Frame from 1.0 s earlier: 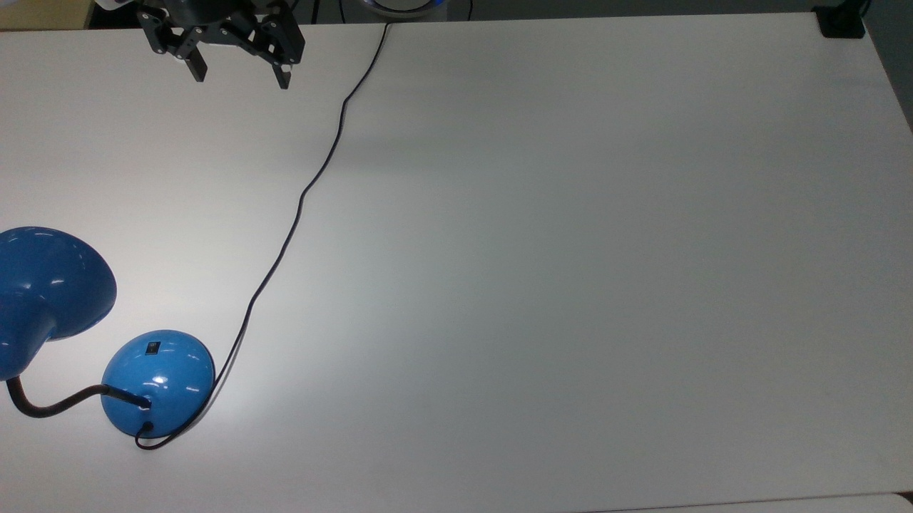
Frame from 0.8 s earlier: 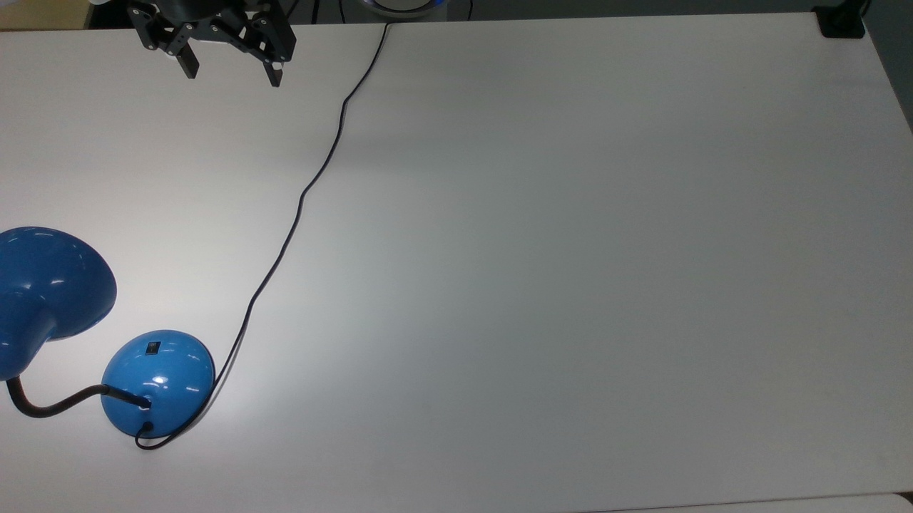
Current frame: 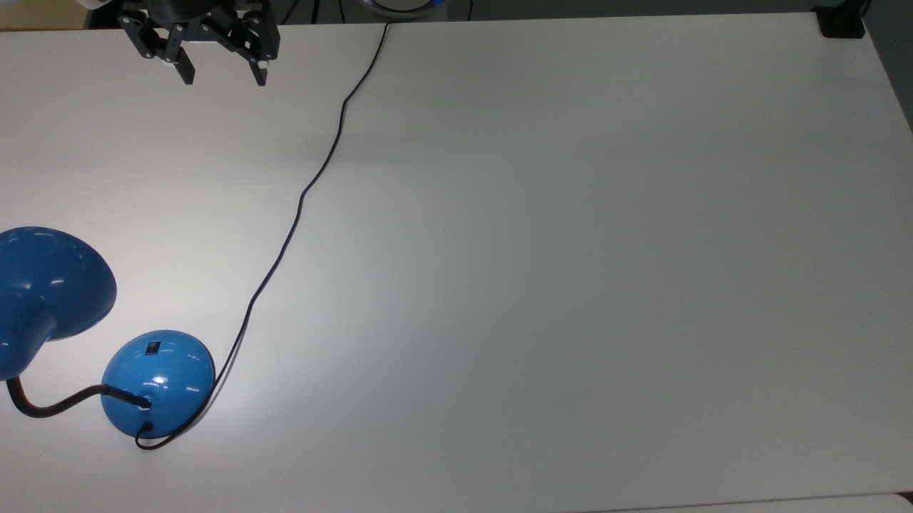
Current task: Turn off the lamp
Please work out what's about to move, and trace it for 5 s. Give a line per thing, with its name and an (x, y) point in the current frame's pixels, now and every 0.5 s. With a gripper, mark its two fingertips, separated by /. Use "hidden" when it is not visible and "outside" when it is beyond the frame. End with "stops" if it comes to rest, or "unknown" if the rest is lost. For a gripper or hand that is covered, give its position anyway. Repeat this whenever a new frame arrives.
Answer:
gripper: (194, 79)/(259, 80) (214, 86)/(222, 85) (186, 171)/(187, 171) (161, 269)/(161, 269) (155, 310)/(155, 310) (152, 331)/(153, 331) (153, 343)/(153, 343) (155, 343)/(155, 343) (155, 341)/(155, 341) (227, 203)/(238, 203) (235, 54)/(310, 58)

